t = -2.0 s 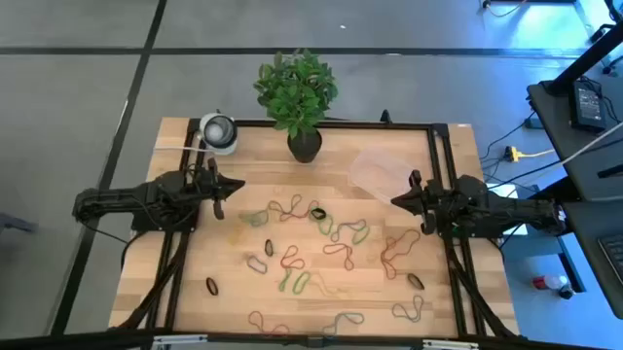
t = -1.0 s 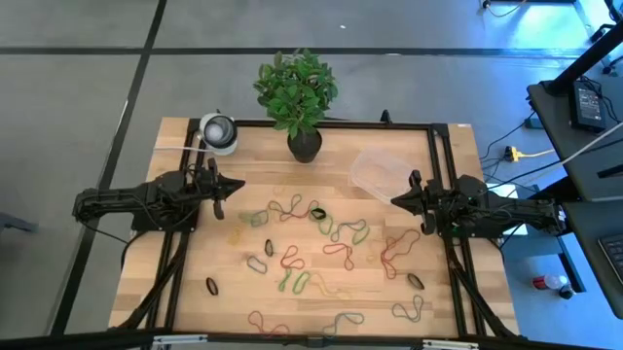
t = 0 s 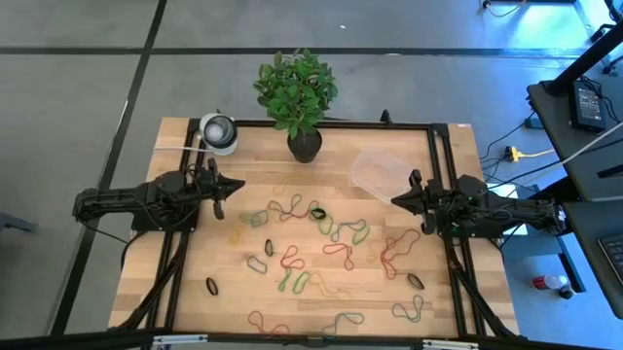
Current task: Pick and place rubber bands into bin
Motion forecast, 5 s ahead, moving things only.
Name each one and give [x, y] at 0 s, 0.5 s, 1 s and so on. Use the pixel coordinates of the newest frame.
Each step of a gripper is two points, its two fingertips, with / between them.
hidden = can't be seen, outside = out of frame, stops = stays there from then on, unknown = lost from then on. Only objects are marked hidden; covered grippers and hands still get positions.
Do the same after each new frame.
red rubber band: [339, 255] [339, 255] [339, 255] [339, 255] [339, 255] hidden hidden hidden [382, 167] [379, 165] [374, 171]
robot's right gripper: [391, 202]/[391, 201] [398, 177]/[398, 177] [373, 175]/[373, 175] [353, 214]/[354, 211] [347, 241]/[349, 234] [341, 253]/[343, 246] [345, 249]/[345, 248] [349, 234]/[349, 234] [382, 175]/[382, 175] [383, 165]/[383, 165] [378, 177]/[378, 177]

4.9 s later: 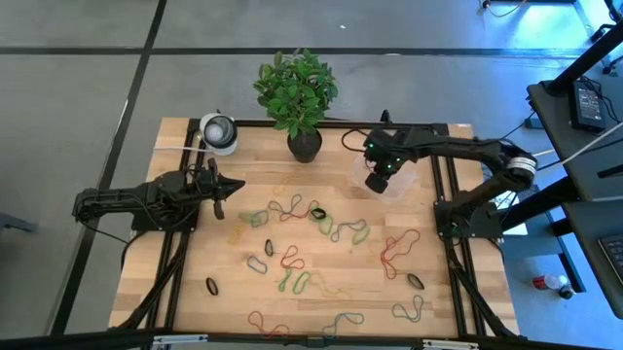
robot's left gripper: [246, 183]/[246, 184] [246, 183]/[246, 184] [246, 183]/[246, 184] [246, 183]/[246, 184] [246, 183]/[246, 184] [246, 182]/[246, 182] [245, 178]/[245, 179] [248, 178]/[248, 178] [273, 190]/[273, 190] [276, 216]/[280, 223] [266, 243]/[273, 245]
robot's right gripper: [378, 175]/[378, 175] [376, 175]/[376, 175] [376, 174]/[376, 174] [378, 174]/[379, 174] [376, 173]/[383, 176] [373, 168]/[380, 169] [364, 181]/[370, 176] [365, 215]/[367, 210] [383, 236]/[383, 235] [389, 233]/[389, 233] [394, 226]/[394, 225]

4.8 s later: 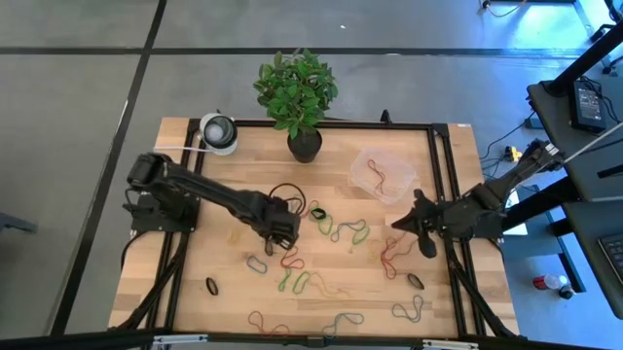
black rubber band: [269, 248] hidden hidden hidden hidden hidden hidden hidden [374, 183] stops
robot's left gripper: [271, 233]/[278, 237] [266, 248]/[272, 249] [281, 229]/[282, 229] [339, 165]/[339, 165] [371, 177]/[371, 177] [383, 179]/[383, 180] [384, 174]/[387, 180] [375, 174]/[377, 177] [340, 203]/[340, 203] [288, 208]/[288, 208] [255, 200]/[255, 200]
robot's right gripper: [392, 227]/[392, 227] [394, 225]/[394, 225] [395, 226]/[395, 226] [394, 223]/[394, 223] [392, 220]/[392, 220] [392, 219]/[392, 219] [392, 219]/[392, 219] [392, 220]/[392, 219] [392, 220]/[392, 220] [388, 221]/[388, 221] [356, 209]/[356, 209]

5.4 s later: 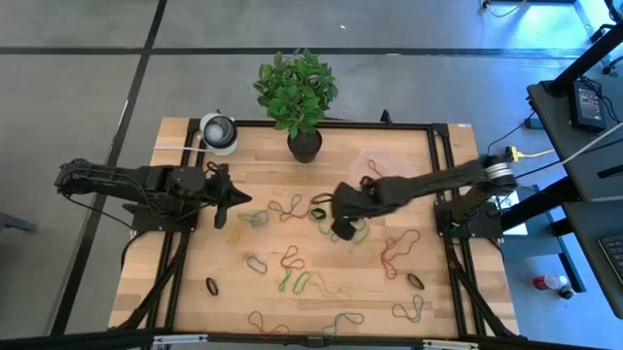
blue rubber band: [348, 229] [348, 229] [348, 229] hidden hidden hidden [385, 179] [385, 180] hidden [384, 181] [384, 181]
robot's left gripper: [252, 199]/[252, 199] [252, 199]/[252, 199] [252, 199]/[252, 199] [252, 199]/[252, 199] [253, 199]/[253, 199] [254, 192]/[254, 192] [254, 192]/[254, 192] [254, 190]/[254, 190] [255, 186]/[255, 189] [252, 188]/[254, 195] [245, 209]/[247, 213]
robot's right gripper: [344, 210]/[345, 209] [349, 222]/[353, 215] [347, 229]/[350, 222] [348, 231]/[348, 231] [357, 206]/[357, 206] [389, 168]/[389, 168] [385, 174]/[386, 173] [385, 173]/[391, 169] [374, 187]/[374, 187] [369, 224]/[369, 223] [371, 239]/[371, 239]

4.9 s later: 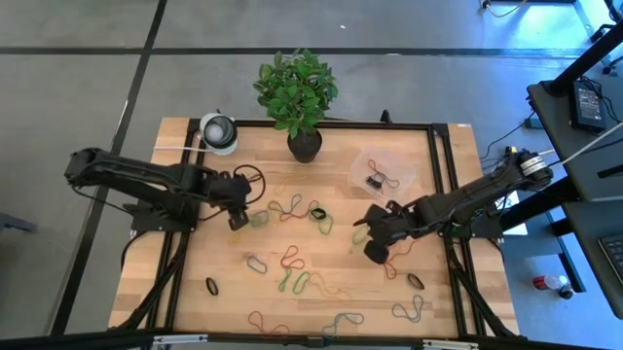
yellow rubber band: [236, 234] [236, 234] [236, 234] hidden hidden hidden hidden hidden [370, 172] stops
robot's left gripper: [245, 205]/[248, 210] [237, 220]/[241, 223] [231, 228]/[238, 234] [239, 233]/[240, 234] [274, 214]/[274, 214] [336, 169]/[336, 169] [383, 154]/[383, 154] [379, 168]/[380, 172] [369, 156]/[371, 162] [314, 181]/[314, 181] [290, 213]/[290, 213]
robot's right gripper: [369, 236]/[369, 236] [379, 240]/[379, 240] [382, 238]/[382, 238] [382, 237]/[382, 237] [399, 241]/[399, 241] [398, 240]/[398, 240] [395, 235]/[395, 235] [392, 233]/[392, 232] [393, 233]/[393, 232] [391, 231]/[391, 231] [384, 227]/[384, 227]

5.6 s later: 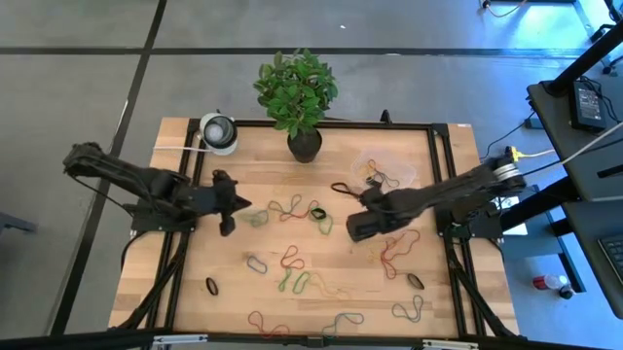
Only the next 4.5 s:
robot's left gripper: [251, 204]/[251, 204] [246, 204]/[246, 204] [246, 210]/[246, 210] [247, 206]/[247, 206] [248, 197]/[248, 197] [253, 196]/[253, 196] [257, 199]/[257, 199] [257, 198]/[258, 203] [261, 202]/[264, 209] [260, 207]/[262, 213]
robot's right gripper: [373, 221]/[375, 220] [365, 232]/[372, 229] [368, 233]/[369, 233] [376, 198]/[376, 198] [397, 173]/[397, 173] [399, 174]/[403, 172] [381, 174]/[385, 172] [369, 201]/[369, 201] stops

